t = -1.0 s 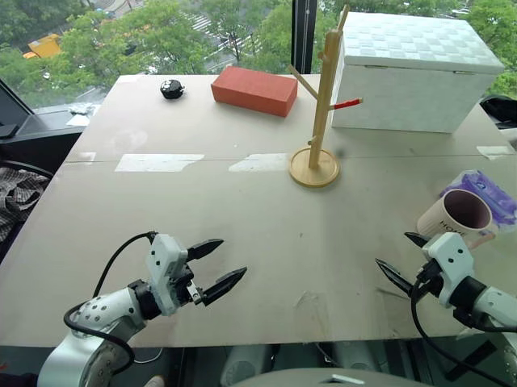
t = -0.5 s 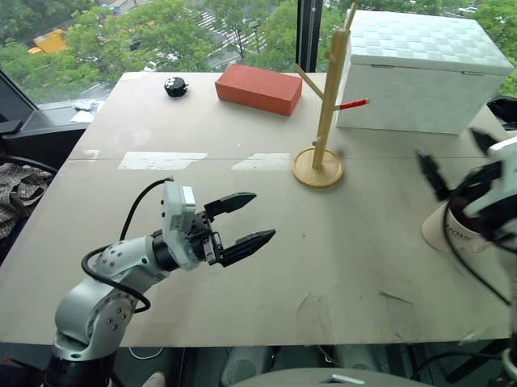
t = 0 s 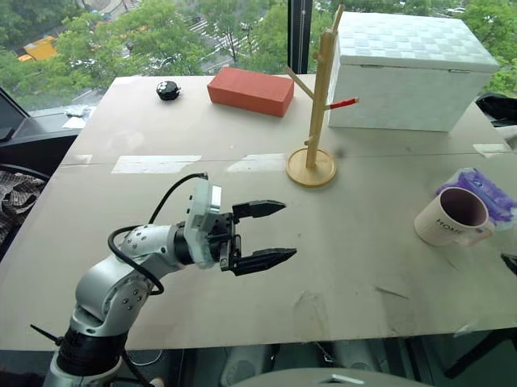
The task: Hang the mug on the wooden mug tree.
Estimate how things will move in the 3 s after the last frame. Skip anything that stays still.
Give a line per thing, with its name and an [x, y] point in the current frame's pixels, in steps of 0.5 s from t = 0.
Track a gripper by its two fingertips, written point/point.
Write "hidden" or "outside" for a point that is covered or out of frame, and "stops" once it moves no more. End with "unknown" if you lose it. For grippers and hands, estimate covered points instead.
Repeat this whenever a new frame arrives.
pink mug: [454, 219] [454, 219] [453, 222] [414, 171] [371, 136] [339, 124] [326, 138]
left gripper: [286, 206]/[296, 251] [287, 205]/[298, 248] [284, 208]/[296, 252] [272, 193]/[291, 234] [235, 193]/[263, 229] [221, 185]/[257, 217] [224, 181]/[262, 212]
right gripper: [501, 254]/[515, 252] [465, 240]/[509, 238] [469, 236]/[480, 231] [435, 185]/[443, 177] [389, 139]/[393, 131] [357, 118]/[359, 111] [344, 130]/[346, 123]

